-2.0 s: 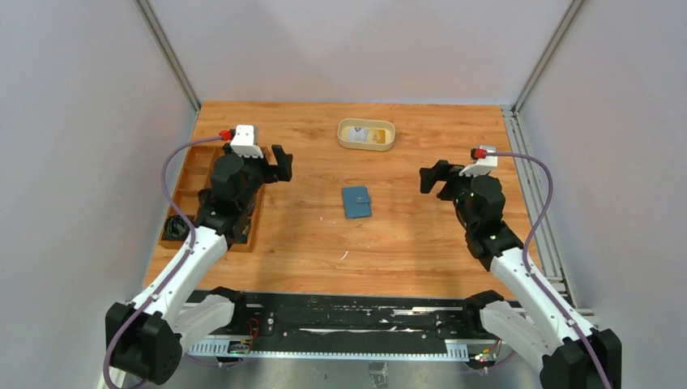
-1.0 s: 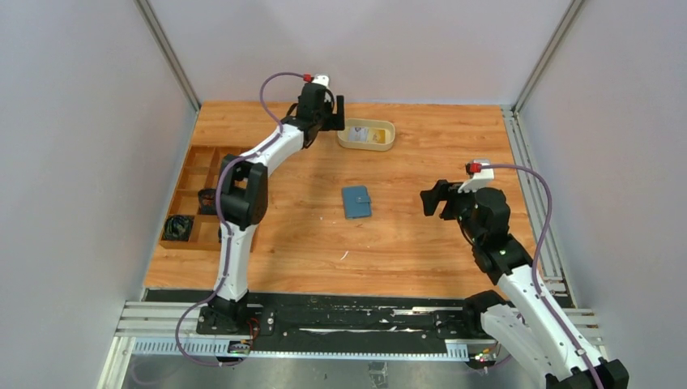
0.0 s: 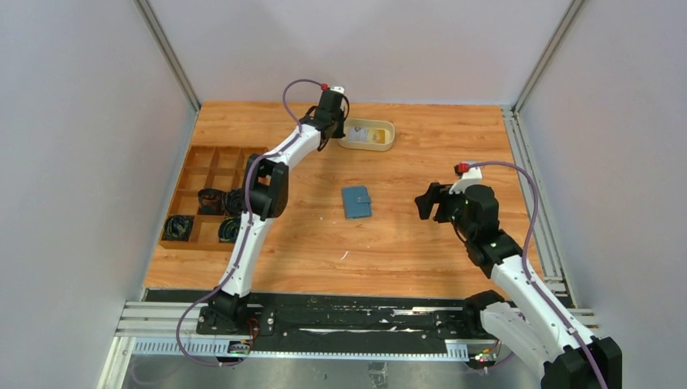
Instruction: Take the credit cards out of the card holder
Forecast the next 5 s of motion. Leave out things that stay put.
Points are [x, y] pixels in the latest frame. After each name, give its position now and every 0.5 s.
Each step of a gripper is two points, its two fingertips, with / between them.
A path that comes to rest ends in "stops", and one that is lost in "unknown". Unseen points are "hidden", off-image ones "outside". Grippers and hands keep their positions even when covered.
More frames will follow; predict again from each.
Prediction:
cream oval tray: [366, 134] [358, 142] [351, 154] stops
blue card holder: [356, 202] [356, 202] [356, 202] [356, 202] [356, 202] [355, 201] [351, 212] [347, 213] [352, 208] stops
robot's left gripper: [334, 130]/[339, 130] [329, 137]/[329, 137] [318, 153]/[325, 153] [303, 146]/[331, 144] [290, 155]/[317, 152] [309, 188]/[331, 185] [326, 200]/[346, 197] [342, 209]/[342, 209] [342, 208]/[343, 208] [335, 210]/[346, 208] [335, 210]/[346, 208]
robot's right gripper: [418, 198]/[441, 196] [414, 202]/[436, 200] [401, 214]/[422, 208] [365, 195]/[383, 186] [353, 199]/[368, 191] [354, 195]/[355, 194] [351, 206]/[351, 206] [345, 201]/[345, 201] [356, 195]/[357, 194] [368, 203]/[380, 197] [360, 206]/[372, 201]

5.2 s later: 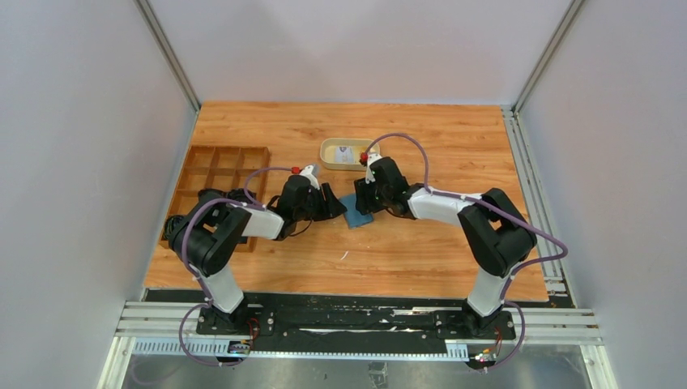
blue card holder: [356, 211] [355, 210] [354, 208] [353, 208] [351, 210] [350, 210] [350, 210] [350, 210] [352, 209] [361, 198] [366, 192]
robot's left gripper: [335, 209]/[346, 208] [338, 208]/[345, 207] [339, 208]/[345, 206] [339, 207]/[345, 206] [339, 205]/[345, 204] [341, 202]/[346, 202] [341, 201]/[344, 201] [341, 201]/[344, 201] [343, 202]/[346, 202] [339, 202]/[340, 202] [320, 194]/[336, 186]
robot's right gripper: [357, 207]/[370, 202] [354, 206]/[367, 202] [356, 204]/[364, 201] [357, 205]/[365, 203] [359, 205]/[362, 204] [358, 207]/[367, 200] [357, 209]/[365, 199] [353, 214]/[360, 206] [361, 208]/[361, 208] [374, 187]/[374, 187] [373, 191]/[373, 191]

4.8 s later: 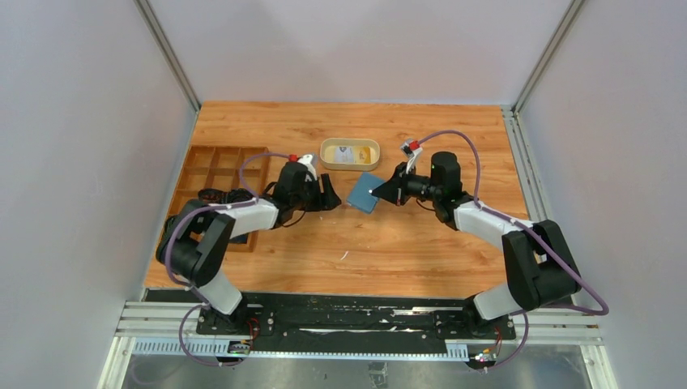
blue card holder: [366, 192] [366, 192] [367, 192] [365, 193] [367, 191] [367, 192] [362, 192] [358, 191] [358, 186] stops
robot's left gripper: [323, 201]/[340, 200] [340, 194]/[346, 183] [355, 184]/[356, 178] [355, 194]/[360, 187] [359, 185]/[359, 185] [363, 186]/[363, 185] [359, 185]/[359, 184] [353, 182]/[353, 182] [353, 180]/[353, 180] [349, 173]/[349, 173] [348, 174]/[348, 174]
robot's right gripper: [373, 191]/[373, 191] [373, 191]/[373, 191] [372, 190]/[372, 190] [370, 191]/[370, 191] [370, 191]/[370, 190] [372, 191]/[372, 191] [374, 192]/[375, 192] [372, 180]/[386, 175] [367, 189]/[381, 187] [370, 194]/[383, 192] [366, 189]/[375, 187]

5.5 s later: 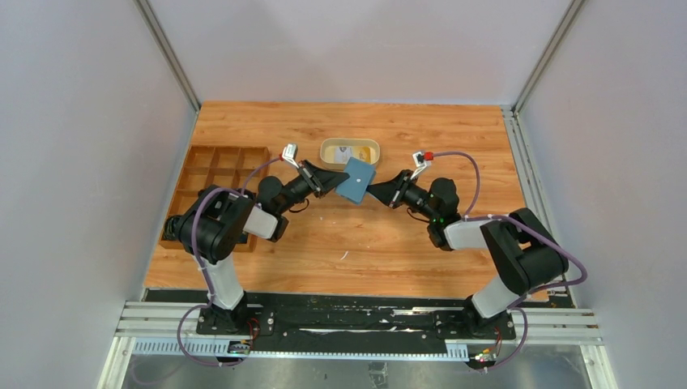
blue card holder: [355, 181] [365, 179] [377, 191] [386, 213] [383, 216] [382, 217] [381, 218] [379, 220] [377, 219] stops
robot's left gripper: [348, 174]/[348, 173] [349, 180]/[350, 173] [346, 184]/[361, 184] [344, 210]/[365, 211] [360, 209]/[377, 208] [367, 212]/[373, 211] [370, 211]/[370, 211] [360, 222]/[360, 222] [353, 227]/[362, 226] [361, 226]/[366, 225] [362, 227]/[362, 227]
robot's right gripper: [367, 186]/[368, 186] [378, 185]/[378, 185] [389, 190]/[390, 190] [397, 211]/[398, 211] [397, 215]/[397, 215] [397, 215]/[397, 215] [396, 216]/[396, 216] [401, 213]/[402, 213] [398, 212]/[398, 212] [397, 211]/[397, 211] [387, 209]/[387, 209]

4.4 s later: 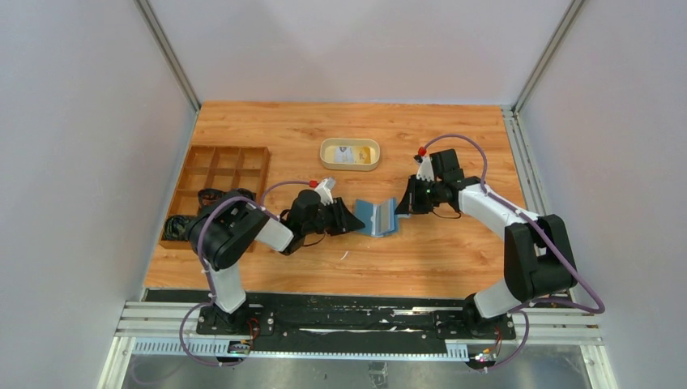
robot's right gripper: [397, 211]/[398, 211] [393, 210]/[393, 210] [377, 211]/[378, 211] [400, 217]/[410, 218] [381, 196]/[396, 196] [371, 210]/[382, 212] [367, 212]/[376, 217] [366, 213]/[371, 218] stops

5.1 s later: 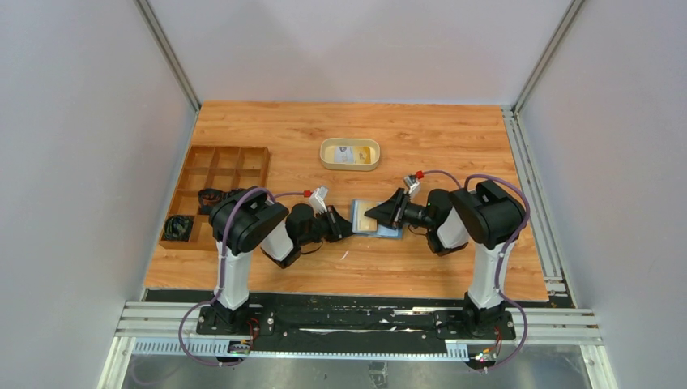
blue card holder: [377, 219] [377, 219] [377, 219] [376, 219] [370, 218] [361, 213] [352, 211] stops
gold credit card: [367, 217] [373, 218] [381, 221] [388, 216] [382, 144] [374, 122] [362, 131] [361, 144] [360, 150] [360, 153] [366, 150]
robot's left gripper: [360, 228]/[360, 228] [360, 229]/[360, 228] [360, 229]/[360, 229] [358, 229]/[358, 229] [351, 225]/[351, 225] [340, 219]/[341, 219] [331, 218]/[332, 218] stops
robot's right gripper: [365, 212]/[367, 216] [372, 216]/[374, 219] [377, 219]/[378, 219] [389, 222]/[389, 222] [384, 143]/[385, 143] [375, 125]/[375, 125] [365, 133]/[365, 133] [364, 143]/[364, 143] [361, 152]/[361, 152] [360, 156]/[364, 157] [357, 139]/[377, 141]

